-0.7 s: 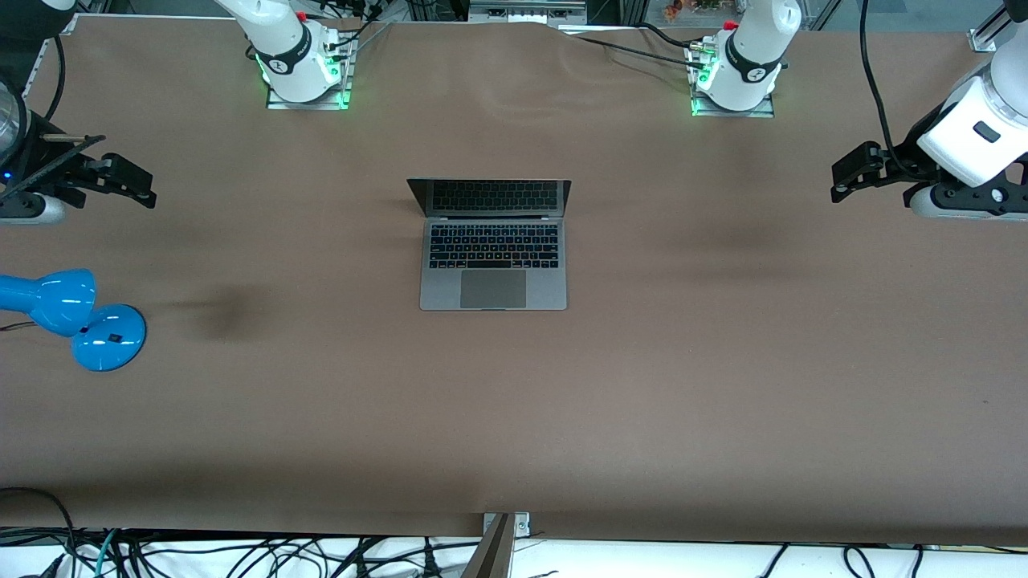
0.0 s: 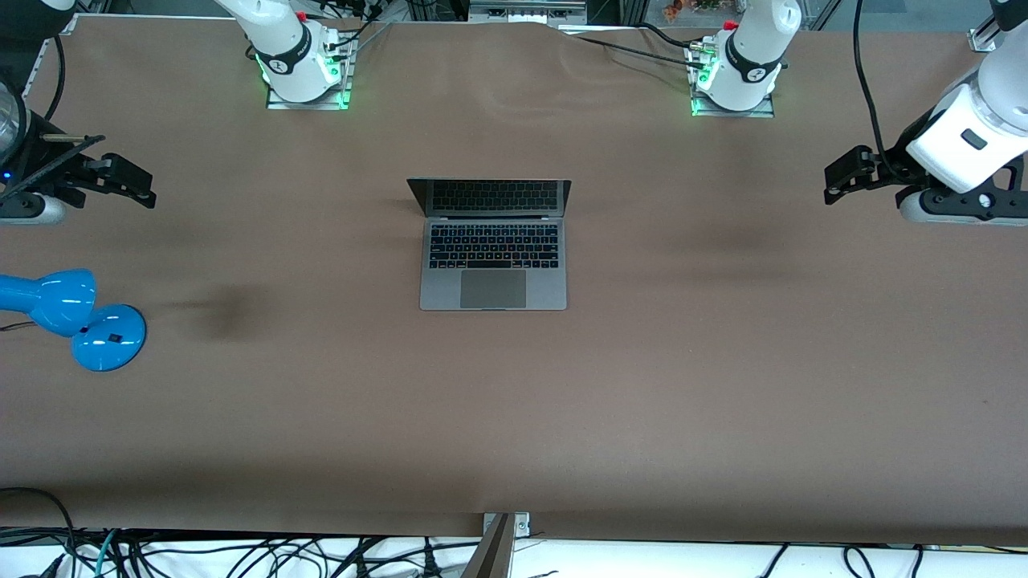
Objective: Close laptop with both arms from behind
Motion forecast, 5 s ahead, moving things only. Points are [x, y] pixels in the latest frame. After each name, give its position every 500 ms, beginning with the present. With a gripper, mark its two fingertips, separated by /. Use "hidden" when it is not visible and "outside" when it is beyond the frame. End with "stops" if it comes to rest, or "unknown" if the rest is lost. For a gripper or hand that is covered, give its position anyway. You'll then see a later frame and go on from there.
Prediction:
robot's left gripper: [827, 199]/[894, 202] [778, 193]/[842, 196] [694, 168]/[756, 171] [600, 143]/[658, 145] [548, 134]/[600, 131] [535, 126]/[575, 120] [553, 102]/[557, 102] [551, 116]/[551, 116] [549, 137]/[549, 137] [554, 161]/[554, 161] [550, 183]/[551, 182]
robot's right gripper: [86, 202]/[151, 203] [85, 202]/[150, 203] [85, 202]/[150, 203] [85, 202]/[150, 203] [113, 194]/[176, 192] [252, 151]/[304, 135] [355, 148]/[405, 138] [377, 131]/[426, 127] [406, 140]/[432, 138] [427, 154]/[427, 154] [432, 181]/[432, 181]

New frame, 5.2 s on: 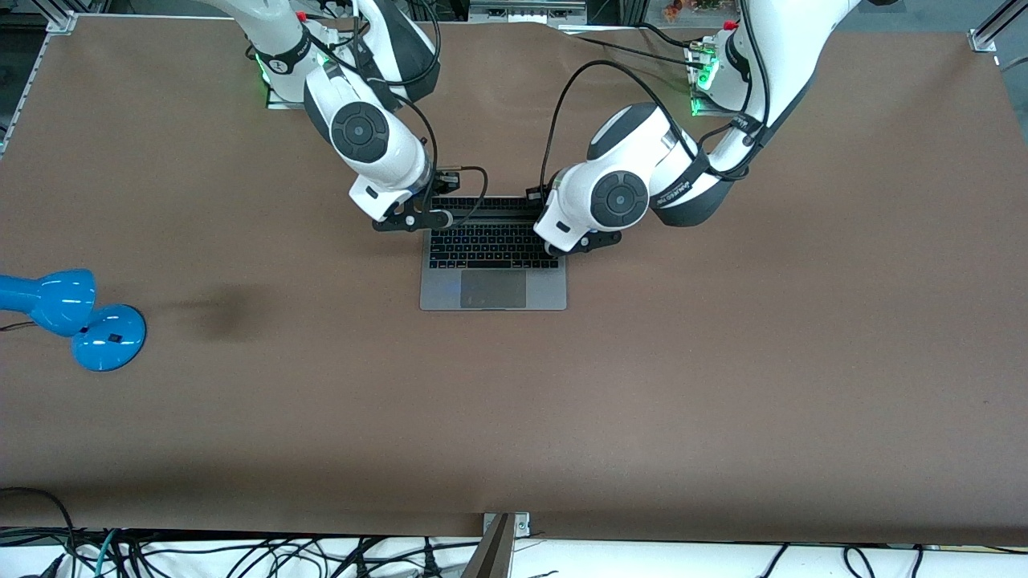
robot's left gripper: [549, 188]/[550, 188] [550, 208]/[551, 208] [551, 234]/[552, 234] [552, 258]/[553, 258] [554, 274]/[554, 274] [554, 281]/[554, 281] [555, 283]/[555, 283] [549, 286]/[560, 282] [547, 298]/[584, 286] [581, 275]/[628, 267] [692, 234]/[751, 232]
robot's right gripper: [434, 194]/[434, 194] [429, 224]/[430, 224] [433, 251]/[433, 251] [432, 270]/[432, 270] [429, 288]/[429, 288] [430, 299]/[430, 299] [432, 304]/[432, 304] [433, 306]/[433, 306] [413, 302]/[439, 301] [329, 279]/[379, 283] [221, 285]/[278, 285]

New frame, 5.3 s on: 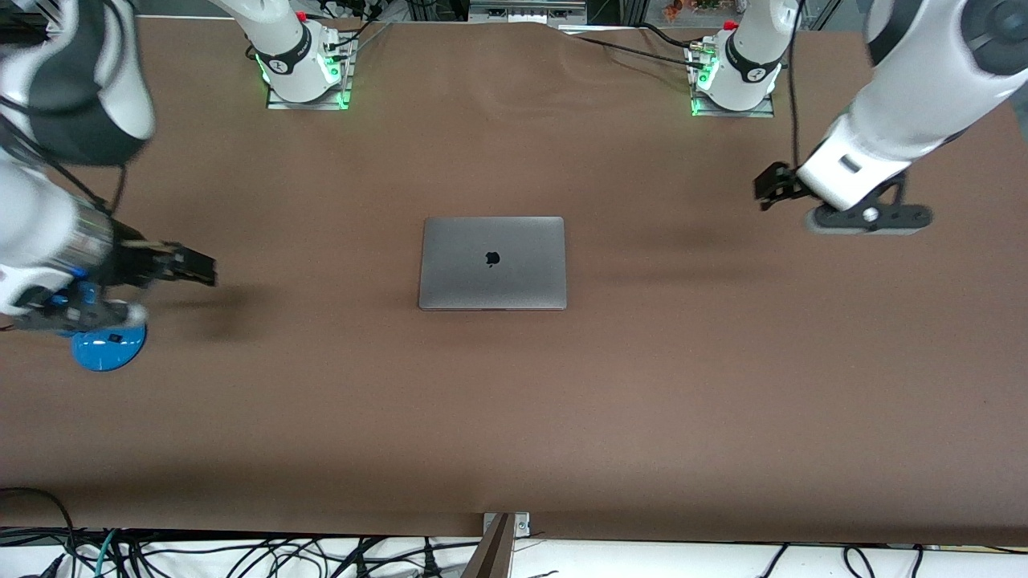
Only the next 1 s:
robot's left gripper: [763, 205]/[826, 205] [821, 175]/[888, 180] [840, 169]/[908, 173]
robot's right gripper: [150, 281]/[211, 280] [73, 193]/[141, 193] [74, 193]/[140, 194]

